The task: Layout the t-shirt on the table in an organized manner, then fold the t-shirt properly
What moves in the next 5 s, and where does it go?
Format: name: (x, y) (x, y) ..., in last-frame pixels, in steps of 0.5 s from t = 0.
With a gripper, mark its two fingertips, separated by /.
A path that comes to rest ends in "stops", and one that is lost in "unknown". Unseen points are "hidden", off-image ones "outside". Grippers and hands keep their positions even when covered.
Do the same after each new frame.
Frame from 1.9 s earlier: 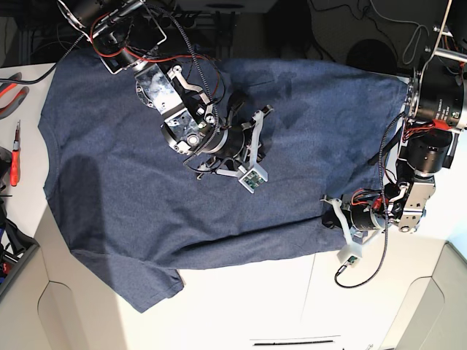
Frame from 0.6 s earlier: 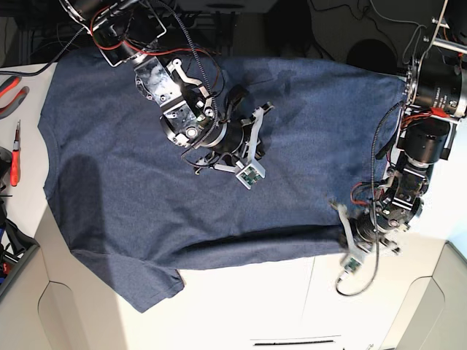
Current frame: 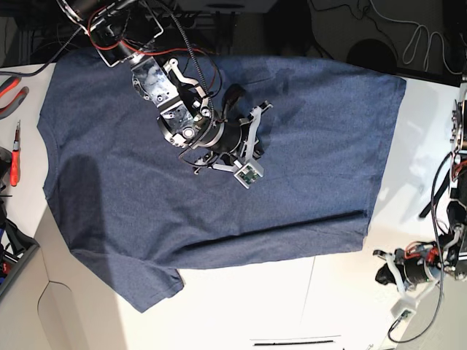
blue t-shirt: (202, 158) (202, 157) (202, 157) (202, 157) (202, 157) (195, 154) (190, 152) (190, 152) (196, 157) (205, 174) (209, 179)
robot's left gripper: (374, 272)/(374, 272) (350, 219)/(350, 219) (324, 210)/(323, 210) (332, 211)/(332, 210) (434, 327)/(434, 327) (367, 305)/(367, 304) (366, 249)/(366, 249) (318, 171)/(317, 170) (309, 171)/(308, 171) (328, 195)/(327, 195) (333, 201)/(332, 201)
robot's right gripper: (240, 117)/(240, 117) (239, 117)/(239, 117) (239, 117)/(239, 117) (238, 116)/(238, 116) (238, 115)/(238, 115) (230, 121)/(229, 121) (163, 208)/(163, 208) (80, 192)/(80, 192) (88, 174)/(87, 174) (129, 197)/(129, 197) (114, 205)/(113, 205)

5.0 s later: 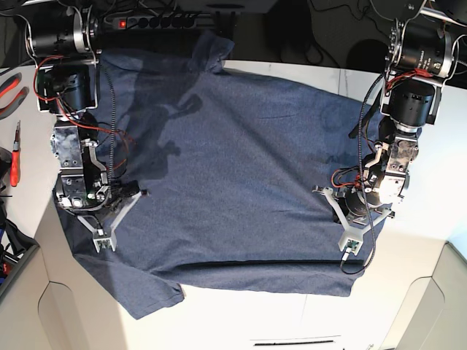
robot's left gripper: (333, 201)/(332, 201) (331, 199)/(330, 199) (330, 199)/(329, 198) (330, 207)/(329, 206) (336, 255)/(319, 249) (391, 254)/(374, 249) (356, 235)/(339, 227) (341, 188)/(325, 179) stops
robot's right gripper: (114, 205)/(113, 205) (109, 173)/(108, 174) (108, 195)/(108, 195) (106, 218)/(106, 218) (106, 225)/(92, 226) (75, 215)/(61, 217) (62, 178)/(47, 180) (45, 133)/(32, 133) (60, 142)/(54, 140) (55, 103)/(46, 93) (67, 105)/(55, 96)

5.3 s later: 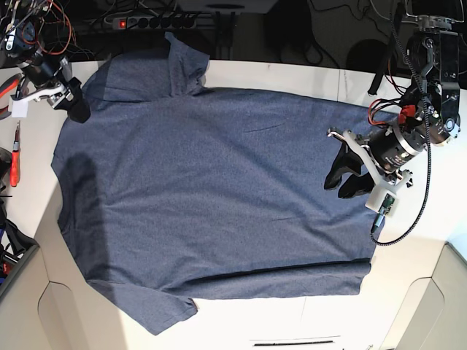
robot's left gripper: (338, 188)/(322, 179) (341, 189)/(325, 180) (372, 192)/(356, 186) (420, 188)/(405, 188) (461, 157)/(450, 161) (441, 121)/(433, 126) (428, 108)/(418, 115) (404, 121)/(394, 130) (403, 122)/(395, 130) (395, 128)/(394, 129) (406, 116)/(405, 117)
robot's right gripper: (83, 112)/(73, 102) (88, 108)/(80, 99) (87, 98)/(86, 97) (87, 99)/(86, 98) (87, 100)/(87, 100) (87, 101)/(87, 100) (87, 101)/(87, 100) (87, 101)/(87, 100) (87, 101)/(87, 100) (88, 102)/(87, 102) (80, 99)/(79, 98)

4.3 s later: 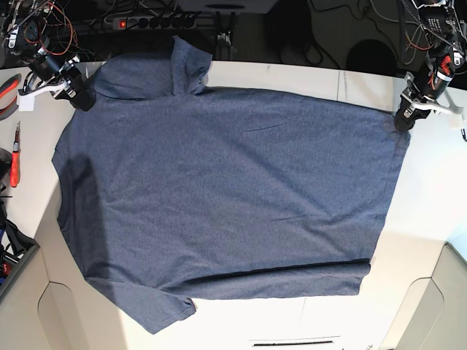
blue t-shirt: (212, 186) (212, 182) (212, 179) (213, 178) (214, 177) (214, 180) stops
robot's left gripper: (398, 126)/(397, 127) (396, 122)/(395, 122) (412, 115)/(412, 115) (423, 100)/(423, 101) (428, 122)/(428, 123) (410, 141)/(409, 142) (411, 152)/(411, 152) (415, 163)/(410, 165) (425, 172)/(419, 177) (440, 159)/(433, 162) (435, 153)/(428, 155)
robot's right gripper: (87, 102)/(86, 101) (89, 98)/(89, 97) (76, 94)/(75, 93) (67, 85)/(67, 84) (59, 113)/(58, 113) (65, 153)/(64, 153) (81, 159)/(80, 159) (81, 161)/(80, 160) (75, 182)/(61, 178) (86, 114)/(72, 112) (105, 101)/(95, 95)

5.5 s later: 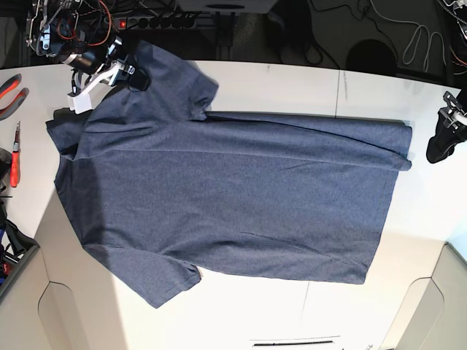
blue t-shirt: (215, 184) (216, 190) (216, 190) (215, 188) (215, 186) (215, 184) (215, 184) (215, 180) (216, 172) (217, 165) (217, 165)
robot's left gripper: (435, 153)/(428, 155) (435, 153)/(428, 156) (435, 153)/(428, 156) (383, 152)/(383, 152) (378, 124)/(377, 124) (389, 95)/(389, 95) (392, 157)/(391, 157) (377, 121)/(377, 121) (378, 94)/(378, 94) (383, 95)/(383, 94) (419, 138)/(407, 136)
robot's right gripper: (142, 88)/(142, 88) (167, 196)/(149, 198) (154, 247)/(130, 249) (107, 179)/(107, 179) (97, 124)/(97, 124) (105, 107)/(105, 107) (107, 107)/(107, 107) (108, 106)/(108, 106) (105, 99)/(105, 99) (93, 103)/(93, 103) (84, 189)/(69, 189)

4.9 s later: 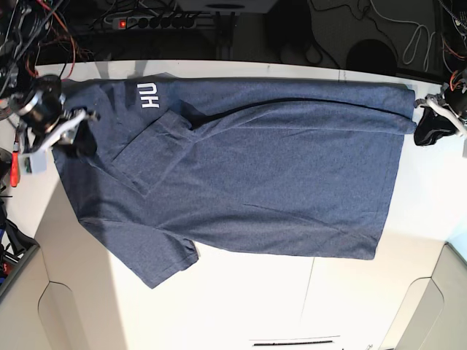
robot's left gripper: (418, 137)/(412, 136) (420, 143)/(408, 141) (419, 143)/(408, 141) (440, 196)/(428, 196) (413, 224)/(405, 231) (401, 218)/(393, 226) (378, 221)/(369, 227) (405, 217)/(394, 222) (389, 215)/(379, 221) (376, 222)/(373, 224) (387, 221)/(386, 222)
robot's right gripper: (90, 158)/(79, 158) (77, 247)/(60, 243) (90, 220)/(74, 215) (82, 218)/(81, 218) (88, 223)/(87, 223) (89, 216)/(88, 215) (89, 216)/(88, 216) (89, 217)/(89, 216) (89, 217)/(89, 217) (89, 217)/(89, 217) (83, 212)/(82, 212)

